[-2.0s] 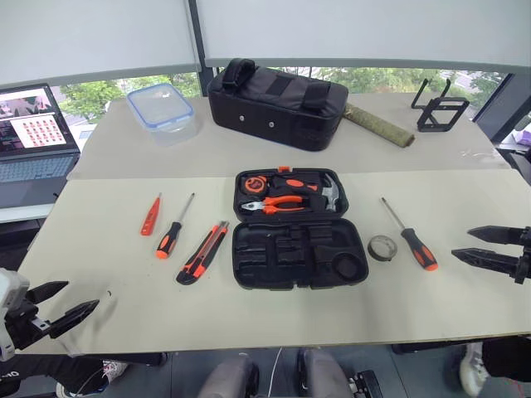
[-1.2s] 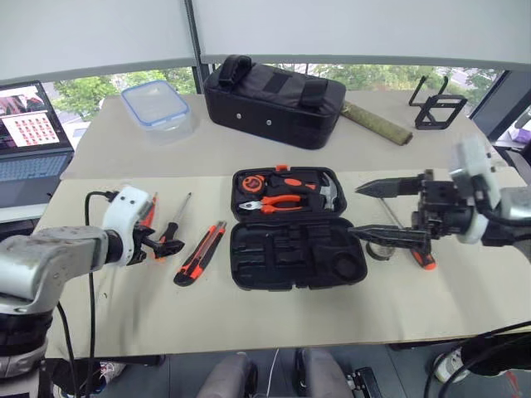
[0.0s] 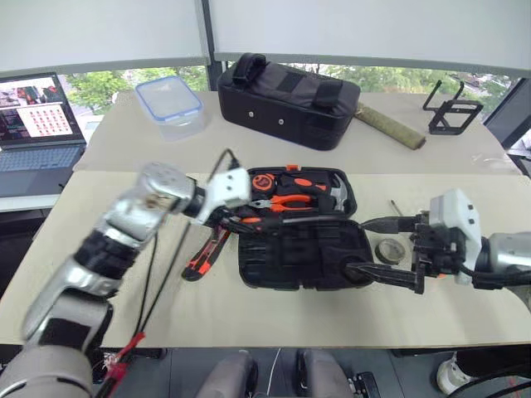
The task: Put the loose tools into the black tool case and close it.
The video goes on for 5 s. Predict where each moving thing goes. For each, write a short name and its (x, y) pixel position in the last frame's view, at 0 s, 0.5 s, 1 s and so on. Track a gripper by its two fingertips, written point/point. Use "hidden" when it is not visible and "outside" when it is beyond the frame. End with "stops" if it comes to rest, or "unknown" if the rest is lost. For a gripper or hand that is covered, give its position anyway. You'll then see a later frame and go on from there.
large black and orange screwdriver: (421, 243) (419, 241) (420, 241) (423, 243) (421, 242) (418, 240) (416, 239) (406, 202) (318, 232) (309, 233) (306, 234)
orange voltage tester pen: hidden hidden (158, 210) (161, 210) (158, 210) (155, 211) hidden (146, 217) hidden hidden hidden
roll of black tape: (390, 251) (387, 250) (389, 250) (391, 251) (390, 250) (386, 249) (386, 248) stops
black tool case: (302, 231) (298, 229) (298, 226) (301, 224) (300, 224) (298, 223) (296, 223) stops
left gripper: (259, 217)/(261, 230) (269, 221)/(269, 231) (274, 220)/(272, 228) (283, 222)/(279, 229) (284, 219)/(280, 225) (284, 217)/(280, 223) (280, 206)/(278, 235) (254, 203)/(251, 241) (226, 231)/(215, 272) (227, 225)/(219, 266) (230, 220)/(223, 260)
right gripper: (359, 226)/(345, 265) (363, 224)/(349, 263) (364, 223)/(349, 261) (387, 229)/(367, 261) (391, 224)/(370, 255) (411, 228)/(384, 253) (438, 243)/(405, 253) (430, 214)/(412, 222) (342, 228)/(335, 243) (324, 221)/(320, 240) (309, 213)/(306, 237)

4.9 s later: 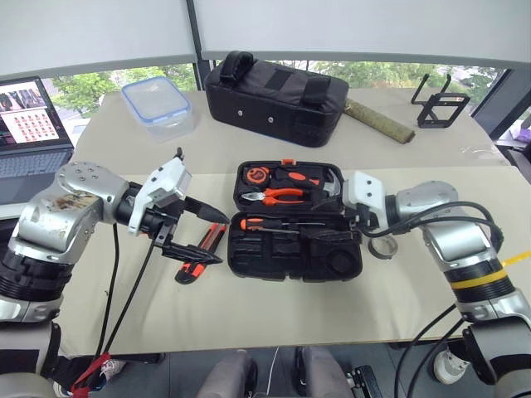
orange voltage tester pen: hidden (148, 216) hidden hidden hidden hidden (154, 212) (148, 215) (185, 222) (233, 229) (263, 235)
left gripper: (231, 221)/(223, 261) (228, 217)/(223, 255) (220, 215)/(220, 251) (220, 211)/(221, 248) (222, 209)/(224, 246) (213, 208)/(219, 241) (121, 236)/(149, 252) (131, 212)/(152, 222) (179, 211)/(189, 222) (228, 220)/(229, 233) (261, 228)/(257, 240)
right gripper: (312, 208)/(309, 237) (302, 227)/(299, 235) (299, 222)/(296, 233) (296, 226)/(295, 233) (296, 228)/(295, 234) (300, 209)/(301, 224) (308, 199)/(305, 237) (301, 201)/(294, 243) (313, 213)/(303, 254) (332, 228)/(318, 267) (339, 235)/(324, 272)

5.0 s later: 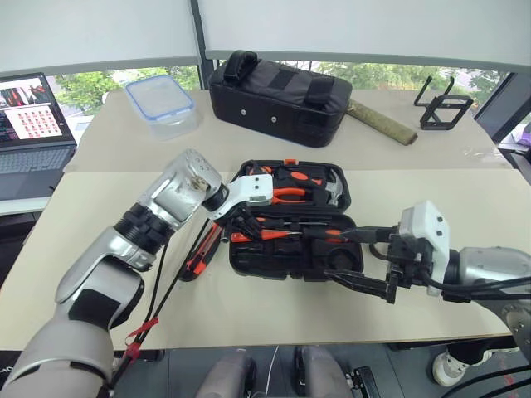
left gripper: (261, 228)/(257, 240) (267, 232)/(264, 243) (275, 222)/(274, 245) (275, 226)/(272, 233) (271, 231)/(269, 236) (270, 230)/(267, 235) (267, 232)/(264, 236) (265, 234)/(262, 238) (257, 233)/(255, 237) (231, 220)/(239, 232) (199, 233)/(215, 253)
right gripper: (339, 235)/(324, 272) (340, 232)/(324, 269) (339, 229)/(322, 264) (339, 226)/(322, 261) (339, 227)/(322, 260) (338, 223)/(321, 256) (336, 225)/(320, 258) (334, 226)/(319, 259) (332, 227)/(316, 259) (329, 228)/(315, 263) (320, 236)/(312, 276)

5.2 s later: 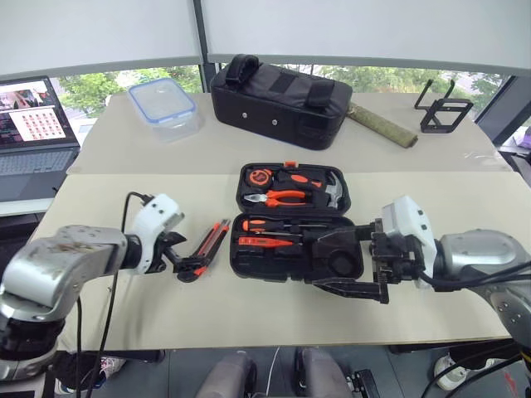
orange and black utility knife: (203, 252) (201, 248) (241, 207) (279, 261) (277, 262) (279, 262) (281, 262) (285, 262) stops
left gripper: (187, 239)/(206, 262) (187, 248)/(202, 262) (217, 208)/(223, 229) (258, 247)/(255, 272) (271, 235)/(265, 270) (259, 245)/(255, 266) (254, 253)/(251, 261) (275, 249)/(271, 255) (287, 254)/(282, 260) (288, 245)/(283, 251) (295, 257)/(290, 263)
right gripper: (316, 240)/(311, 282) (315, 242)/(309, 286) (323, 239)/(314, 280) (330, 241)/(321, 280) (334, 246)/(324, 287) (334, 246)/(324, 286) (335, 245)/(324, 284) (336, 245)/(324, 283) (340, 244)/(327, 281) (350, 246)/(336, 282) (347, 244)/(334, 280)

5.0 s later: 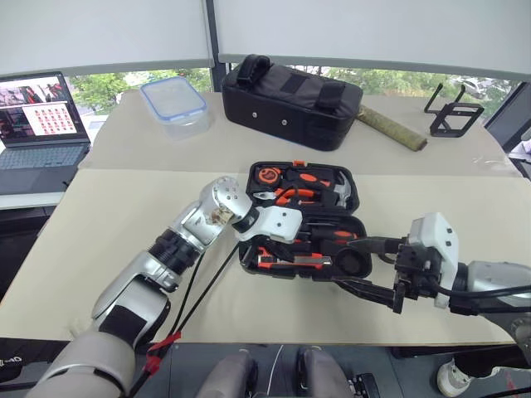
small black and orange screwdriver: (290, 223) (291, 220) (287, 219) (284, 220) (283, 220) (282, 219) (283, 220) (283, 220) (284, 225) (280, 246) (280, 245)
large black and orange screwdriver: (317, 235) (318, 232) (314, 231) (312, 230) (310, 230) (309, 230) (310, 230) (310, 230) (312, 234) (311, 255) (309, 254)
orange voltage tester pen: (277, 240) (279, 235) (275, 235) (273, 235) (271, 235) (271, 235) (271, 235) (271, 235) (273, 242) (269, 266) (269, 264)
orange and black utility knife: (289, 261) (290, 258) (287, 256) (285, 257) (284, 257) (283, 257) (284, 257) (284, 257) (286, 263) (285, 289) (284, 287)
roll of black tape: (392, 251) (392, 251) (388, 250) (387, 249) (381, 248) (358, 243) (345, 255) (346, 255) (350, 261) (352, 285) (351, 283)
black tool case: (304, 223) (306, 220) (302, 218) (300, 218) (298, 218) (297, 218) (299, 218) (299, 218) (300, 223) (298, 243) (298, 242)
left gripper: (295, 257)/(290, 263) (298, 250)/(293, 256) (294, 222)/(290, 235) (268, 208)/(265, 241) (250, 218)/(245, 263) (248, 222)/(241, 267) (244, 225)/(238, 265) (230, 225)/(231, 240) (236, 234)/(235, 241) (224, 258)/(224, 266) (209, 222)/(220, 232)
right gripper: (347, 244)/(334, 280) (346, 245)/(331, 280) (368, 246)/(350, 280) (384, 242)/(369, 264) (374, 243)/(364, 256) (352, 243)/(346, 253) (347, 247)/(343, 258) (371, 227)/(368, 232) (362, 231)/(363, 237) (371, 252)/(369, 260) (380, 219)/(366, 231)

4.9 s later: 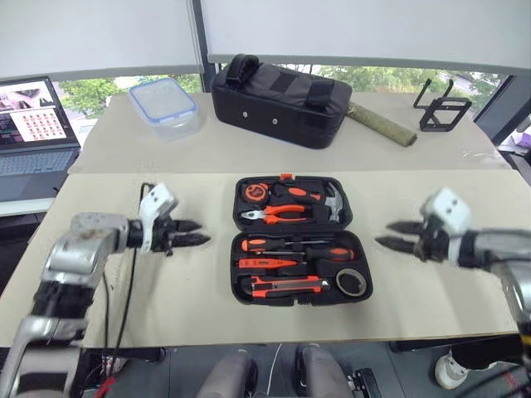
small black and orange screwdriver: (280, 245) (279, 246) (278, 246) (277, 228) (274, 209) (273, 223) (277, 225) (275, 224) (274, 223) (275, 218) (272, 223)
large black and orange screwdriver: (309, 254) (309, 255) (309, 254) (306, 237) (302, 219) (301, 235) (304, 238) (303, 237) (301, 235) (303, 229) (301, 234)
orange voltage tester pen: (270, 264) (268, 266) (268, 264) (267, 246) (264, 226) (261, 239) (264, 241) (263, 241) (261, 239) (263, 232) (261, 240)
orange and black utility knife: (285, 286) (283, 290) (283, 288) (282, 268) (277, 245) (273, 260) (275, 262) (274, 263) (273, 261) (275, 251) (274, 262)
roll of black tape: (351, 283) (351, 285) (350, 283) (345, 263) (337, 243) (335, 262) (337, 266) (337, 266) (336, 264) (339, 254) (337, 261)
black tool case: (298, 242) (297, 244) (296, 242) (295, 219) (292, 193) (291, 210) (292, 226) (291, 225) (290, 222) (292, 210) (290, 208)
left gripper: (202, 226)/(211, 239) (239, 204)/(256, 204) (237, 202)/(249, 203) (235, 177)/(237, 181) (222, 164)/(229, 171) (195, 201)/(213, 211) (188, 208)/(214, 216) (232, 191)/(253, 191) (239, 185)/(254, 185) (236, 170)/(240, 175) (230, 170)/(232, 177)
right gripper: (387, 226)/(375, 240) (355, 188)/(332, 195) (350, 188)/(340, 193) (347, 170)/(343, 175) (359, 159)/(351, 168) (383, 193)/(359, 212) (382, 203)/(352, 223) (360, 181)/(338, 187) (348, 182)/(337, 185) (348, 172)/(343, 177) (351, 168)/(348, 174)

